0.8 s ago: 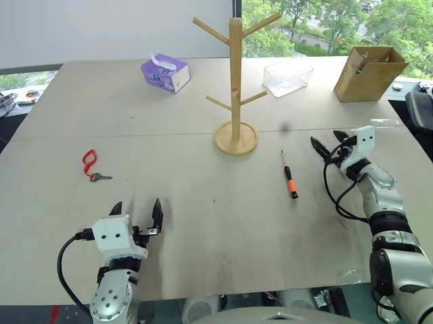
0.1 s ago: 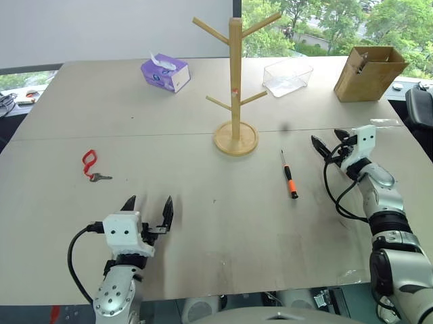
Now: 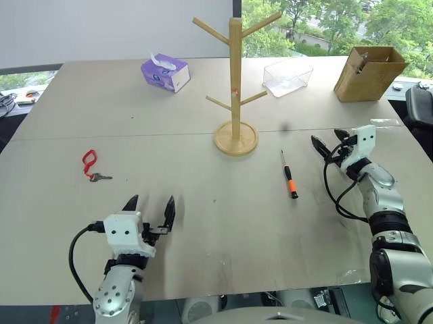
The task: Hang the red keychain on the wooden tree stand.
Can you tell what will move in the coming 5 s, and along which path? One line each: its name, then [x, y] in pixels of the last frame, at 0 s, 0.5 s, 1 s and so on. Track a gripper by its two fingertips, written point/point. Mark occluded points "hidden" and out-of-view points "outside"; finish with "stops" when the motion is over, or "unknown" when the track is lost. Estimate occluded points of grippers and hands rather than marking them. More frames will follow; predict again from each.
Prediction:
orange and black screwdriver: [290, 178] [290, 178] [290, 178] [290, 178] [287, 178] [322, 134] [382, 140] [383, 141] [378, 144] stops
left gripper: [137, 194]/[173, 196] [200, 200]/[223, 231] [209, 201]/[227, 233] [218, 203]/[233, 239] [219, 200]/[235, 236] [216, 200]/[233, 234] [219, 191]/[238, 223] [216, 186]/[237, 215] [126, 164]/[164, 154] [95, 169]/[132, 162] [64, 174]/[101, 171]
right gripper: [311, 135]/[334, 129] [298, 131]/[325, 126] [284, 161]/[311, 154] [271, 184]/[298, 177] [285, 184]/[291, 182] [320, 139]/[326, 137] [378, 144]/[385, 144] [359, 132]/[394, 134] [292, 221]/[298, 188] [287, 227]/[290, 192] [282, 233]/[282, 196]

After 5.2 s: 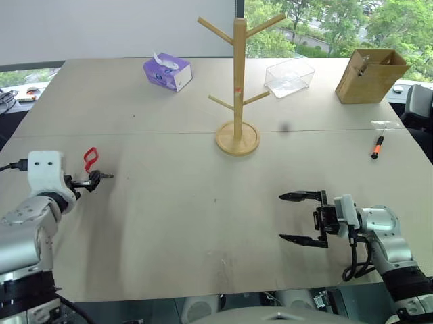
red keychain with key: [93, 167] [93, 167] [93, 167] [93, 167] [123, 152] [163, 132] [210, 116] [231, 107] [239, 99] [240, 101] [244, 107]
left gripper: [60, 173]/[97, 172] [71, 169]/[102, 169] [72, 165]/[101, 166] [87, 169]/[91, 171] [118, 156]/[122, 158] [159, 140]/[164, 141] [205, 122]/[210, 124] [227, 113]/[231, 115] [234, 104]/[239, 106] [235, 105]/[240, 107] [225, 97]/[260, 111]
right gripper: [279, 236]/[279, 197] [276, 228]/[277, 191] [273, 218]/[278, 184] [273, 213]/[279, 179] [284, 195]/[291, 162] [299, 173]/[306, 142] [315, 154]/[321, 124] [319, 148]/[325, 117] [322, 144]/[330, 111] stops

